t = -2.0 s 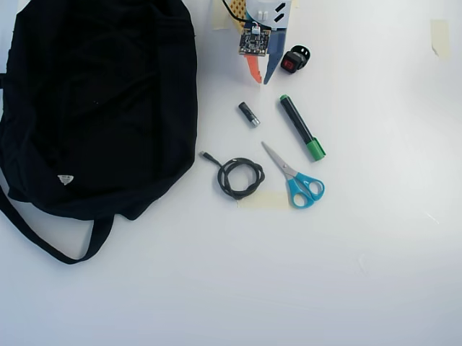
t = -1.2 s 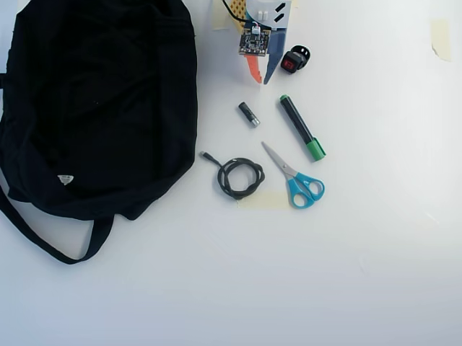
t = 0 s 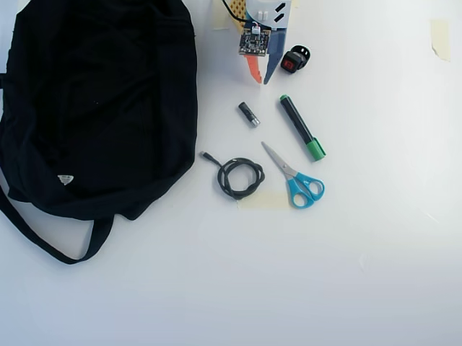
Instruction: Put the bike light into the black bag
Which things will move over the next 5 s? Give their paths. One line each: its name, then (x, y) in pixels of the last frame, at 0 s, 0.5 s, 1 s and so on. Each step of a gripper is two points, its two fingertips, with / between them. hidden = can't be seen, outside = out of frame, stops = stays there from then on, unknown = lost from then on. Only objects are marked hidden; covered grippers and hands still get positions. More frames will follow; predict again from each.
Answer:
orange and blue gripper: (260, 83)/(265, 84) (260, 96)/(265, 97) (259, 115)/(264, 116) (250, 155)/(258, 157) (248, 209)/(257, 211) (268, 202)/(276, 204) (282, 150)/(287, 150) (307, 94)/(312, 93) (305, 69)/(310, 67) (310, 56)/(316, 54) (318, 46)/(323, 44)

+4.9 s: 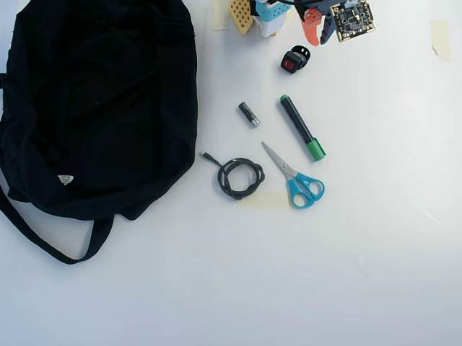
orange and blue gripper: (317, 45)/(322, 43) (322, 49)/(327, 47) (318, 53)/(323, 52) (308, 58)/(313, 56) (301, 62)/(306, 59) (303, 60)/(308, 58) (303, 60)/(309, 56) (294, 58)/(310, 50) (285, 57)/(312, 45) (286, 60)/(315, 44) (288, 66)/(319, 44)

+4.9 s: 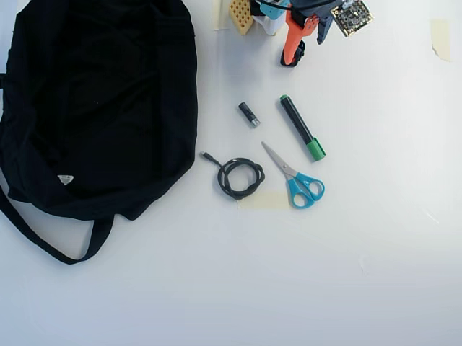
black and red bike light: (292, 53) (292, 53) (292, 53) (292, 53) (292, 53) (292, 53) (292, 53) (292, 53) (292, 53) (297, 51) (306, 50)
orange and blue gripper: (287, 64)/(319, 44) (290, 74)/(317, 44) (300, 77)/(315, 42) (304, 79)/(312, 40) (300, 78)/(309, 40) (294, 82)/(305, 41) (287, 87)/(299, 43) (282, 91)/(295, 46) (284, 91)/(297, 46) (291, 76)/(298, 48) (300, 67)/(304, 49)

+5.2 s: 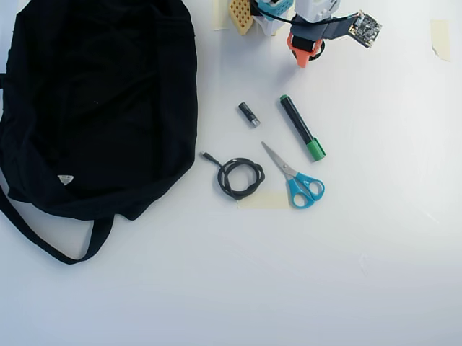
black and red bike light: (310, 50) (327, 68) (284, 88) (212, 79) (151, 71) (100, 76) (102, 73) stops
orange and blue gripper: (302, 67)/(308, 50) (318, 85)/(325, 68) (270, 102)/(283, 90) (196, 86)/(210, 80) (135, 75)/(147, 73) (77, 62)/(92, 78) (61, 24)/(88, 74) (207, 87)/(220, 100) (268, 89)/(275, 89) (269, 84)/(275, 84) (264, 83)/(269, 83)

